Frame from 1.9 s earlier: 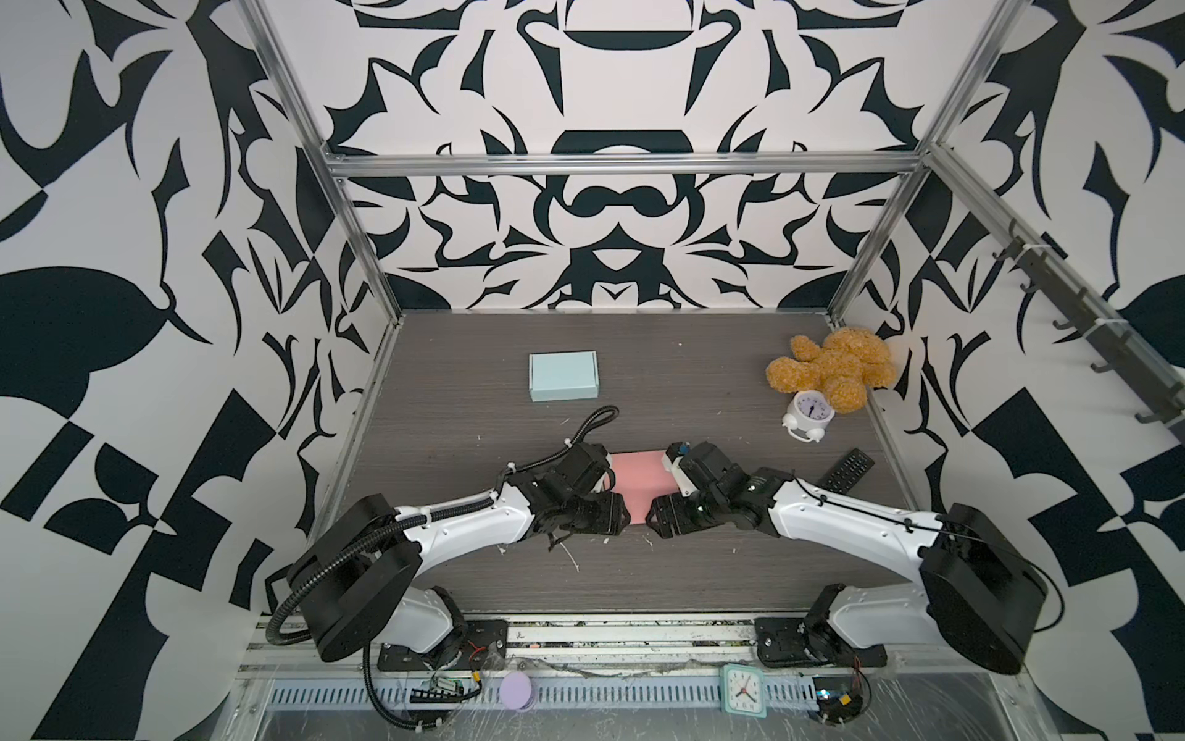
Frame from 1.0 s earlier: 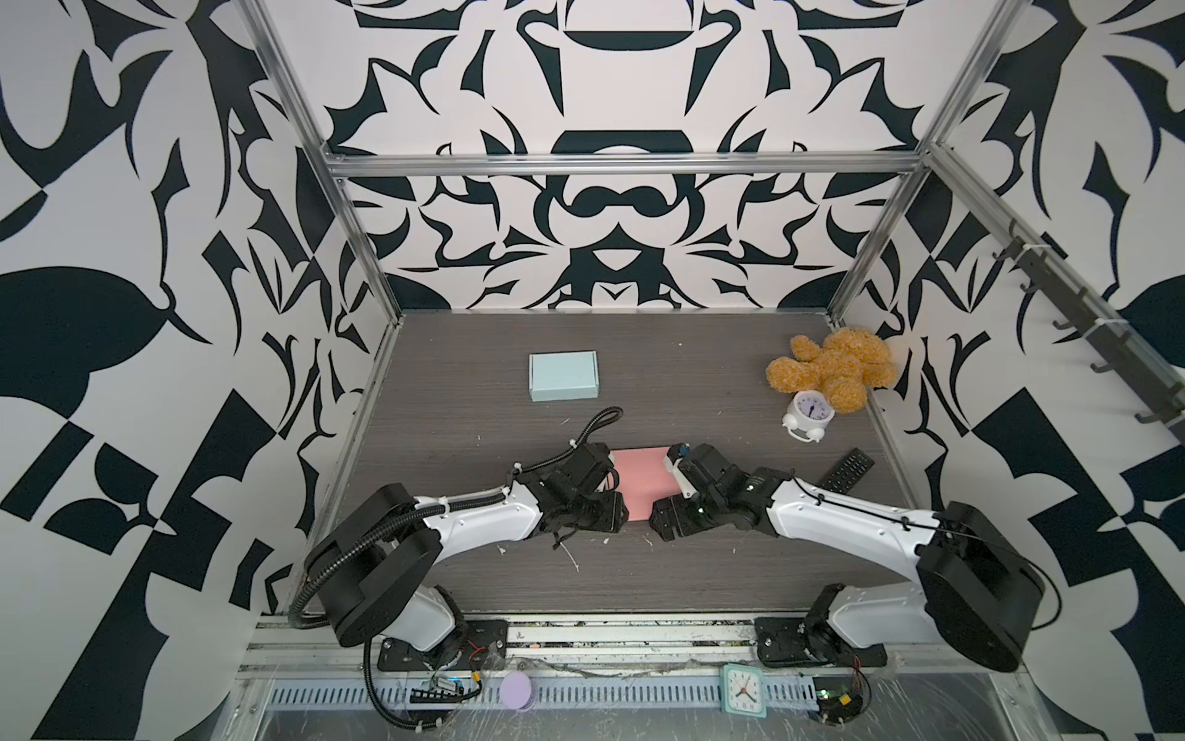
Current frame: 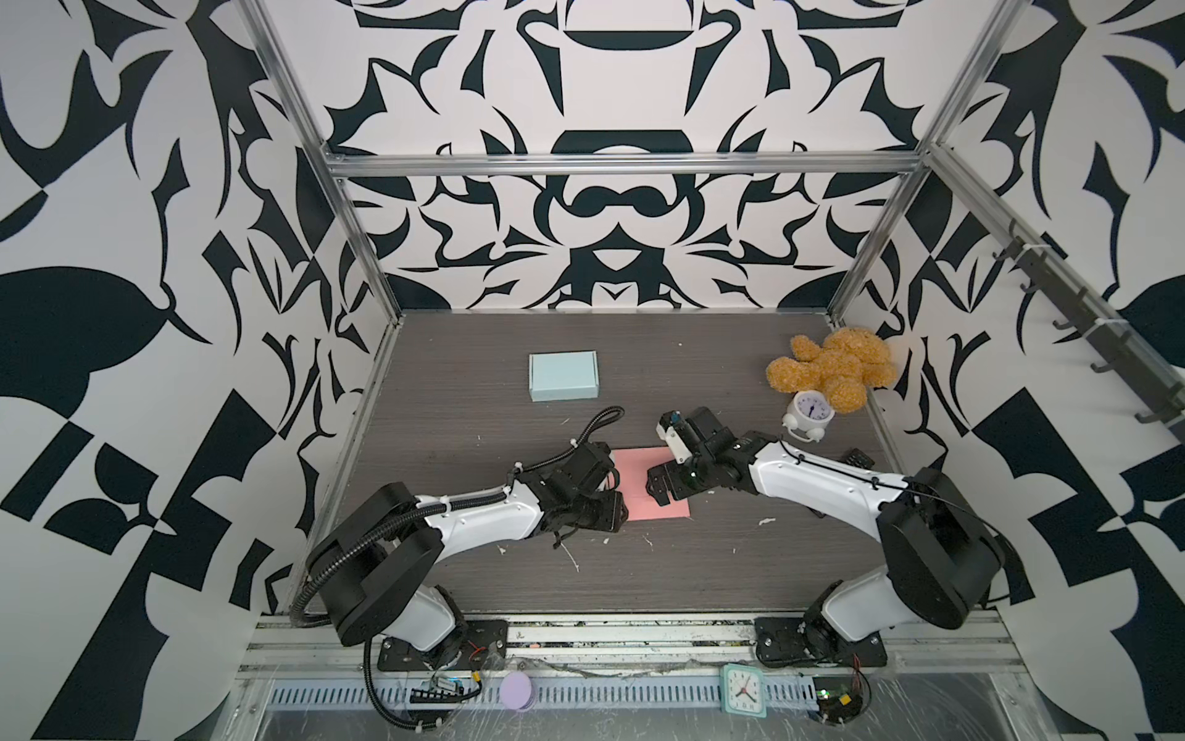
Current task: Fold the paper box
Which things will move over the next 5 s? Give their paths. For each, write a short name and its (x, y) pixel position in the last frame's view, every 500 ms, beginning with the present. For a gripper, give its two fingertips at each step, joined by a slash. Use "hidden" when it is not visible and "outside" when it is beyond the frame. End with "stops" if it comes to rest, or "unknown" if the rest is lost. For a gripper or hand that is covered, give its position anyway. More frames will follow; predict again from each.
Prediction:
pink paper box: (646, 484) (646, 482) (644, 479) (641, 478) (641, 478) (639, 478) (636, 478) (634, 480) (629, 484) stops
robot's left gripper: (607, 513)/(627, 515) (607, 512)/(627, 514) (605, 508)/(623, 512) (598, 504)/(620, 509) (592, 503)/(621, 510) (616, 418)/(641, 421) (617, 432)/(641, 433) (611, 451)/(634, 451) (605, 468)/(628, 467) (604, 481)/(626, 479) (600, 485)/(623, 482)
robot's right gripper: (649, 489)/(688, 474) (645, 489)/(682, 476) (643, 489)/(679, 477) (642, 487)/(677, 475) (652, 483)/(691, 468) (664, 496)/(682, 489) (658, 512)/(668, 508) (661, 504)/(671, 501) (660, 501)/(669, 498) (654, 496)/(663, 493) (651, 495)/(661, 492)

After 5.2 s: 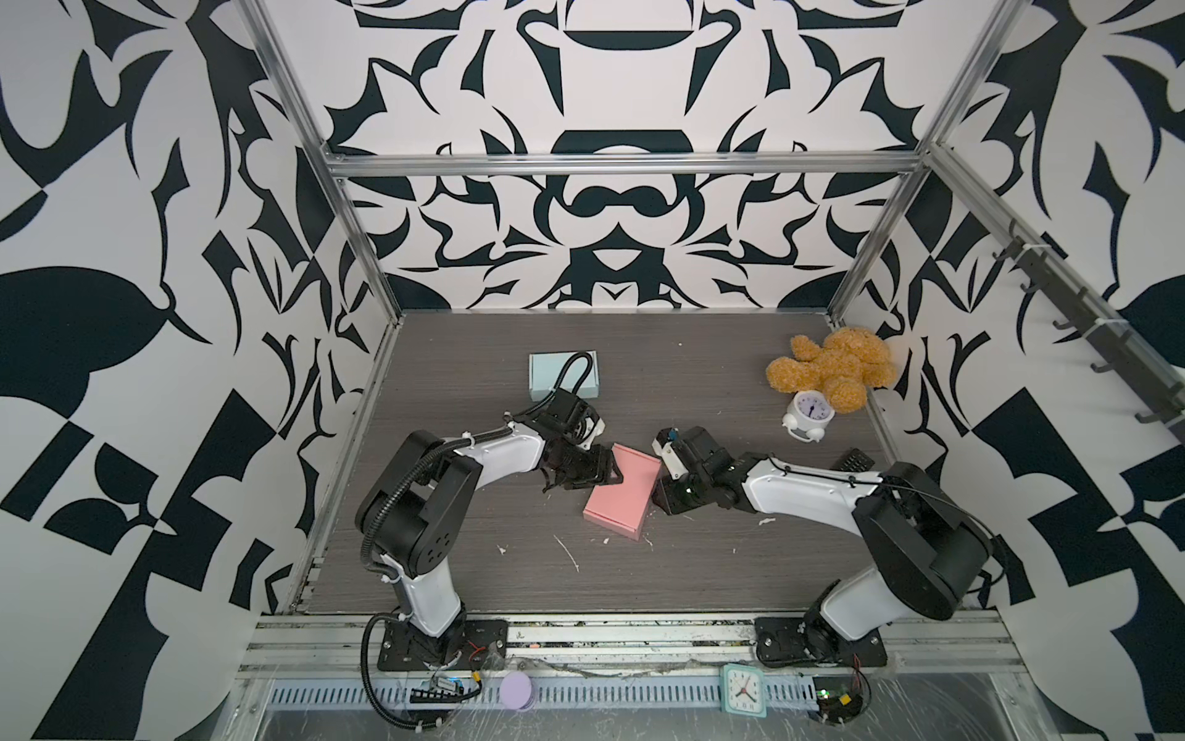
pink paper box: (622, 491) (620, 491) (622, 491) (624, 491) (627, 490) (629, 484) (635, 475) (644, 460) (649, 442) (650, 426) (649, 422)
robot's left gripper: (599, 484)/(622, 481) (584, 471)/(616, 470) (572, 489)/(614, 495) (592, 530)/(632, 544) (601, 529)/(641, 540) (598, 513)/(637, 519) (595, 497)/(632, 499) (606, 466)/(642, 469) (614, 435)/(648, 436) (614, 425)/(649, 425) (606, 429)/(641, 428)
robot's right gripper: (653, 500)/(664, 497) (652, 500)/(676, 492) (642, 466)/(676, 451) (622, 449)/(654, 437) (617, 454)/(647, 445) (622, 461)/(648, 454) (632, 463)/(659, 458) (647, 456)/(676, 455) (653, 438)/(682, 439) (652, 420)/(681, 423) (651, 412)/(686, 414)

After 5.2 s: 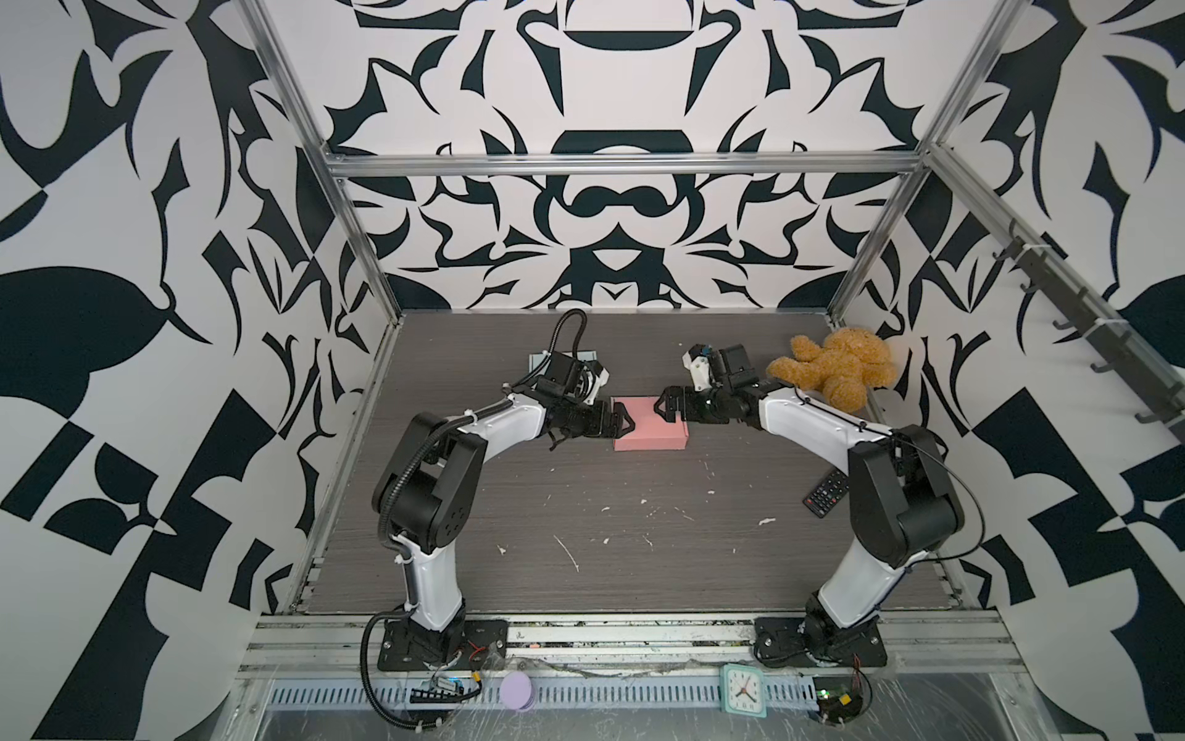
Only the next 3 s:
robot's left gripper: (598, 426)/(633, 427) (552, 436)/(593, 445) (472, 435)/(522, 434) (433, 437)/(483, 430) (438, 430)/(486, 426) (443, 422)/(490, 418) (442, 421)/(489, 418)
robot's right gripper: (656, 408)/(692, 409) (693, 410)/(736, 408) (750, 426)/(802, 430) (763, 429)/(816, 434) (759, 433)/(809, 437) (757, 429)/(805, 433) (759, 421)/(806, 427)

